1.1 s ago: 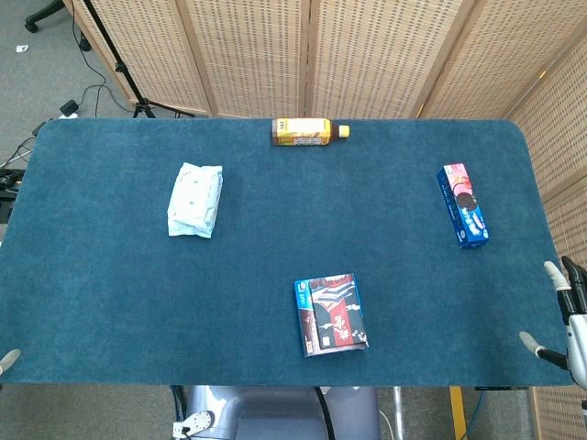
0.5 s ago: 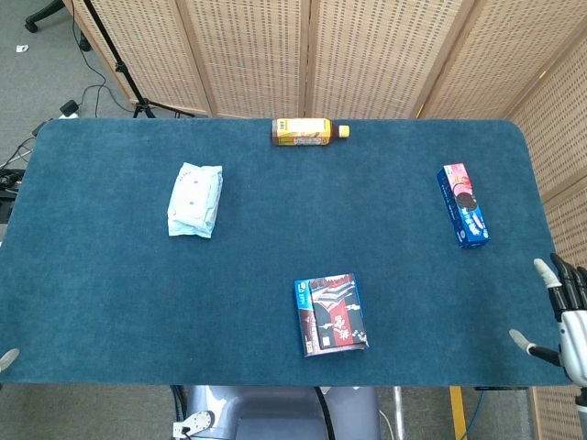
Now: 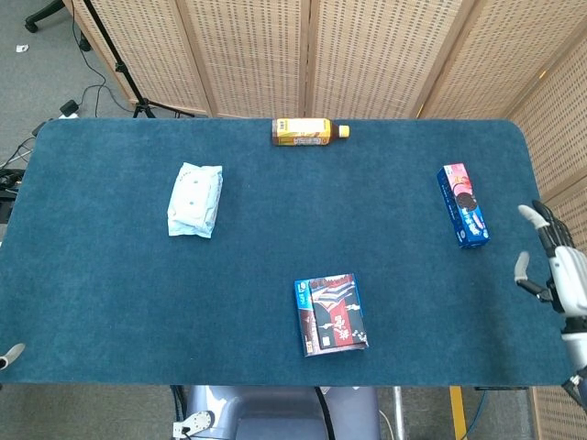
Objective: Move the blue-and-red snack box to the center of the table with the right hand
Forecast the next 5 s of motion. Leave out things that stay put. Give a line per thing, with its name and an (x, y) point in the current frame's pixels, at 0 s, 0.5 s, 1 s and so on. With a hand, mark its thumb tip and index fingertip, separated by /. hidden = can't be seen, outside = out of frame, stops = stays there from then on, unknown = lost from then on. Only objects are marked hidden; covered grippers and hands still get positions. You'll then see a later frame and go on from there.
blue and pink Oreo box: (463, 205) (463, 205) (463, 205) (463, 205) (456, 205) (427, 205) (383, 206) (347, 211) (314, 218) (295, 221) (295, 221)
left robot hand: (23, 346)/(0, 273) (30, 338)/(8, 267) (36, 335)/(16, 265) stops
right robot hand: (525, 253)/(520, 207) (525, 207)/(505, 179) (507, 197)/(490, 178) (499, 199)/(483, 182) (485, 204)/(468, 189) (453, 202)/(434, 188) (411, 202)/(391, 187) (376, 205)/(354, 190) (342, 211)/(320, 197) (325, 208)/(303, 192) (354, 187)/(330, 167)

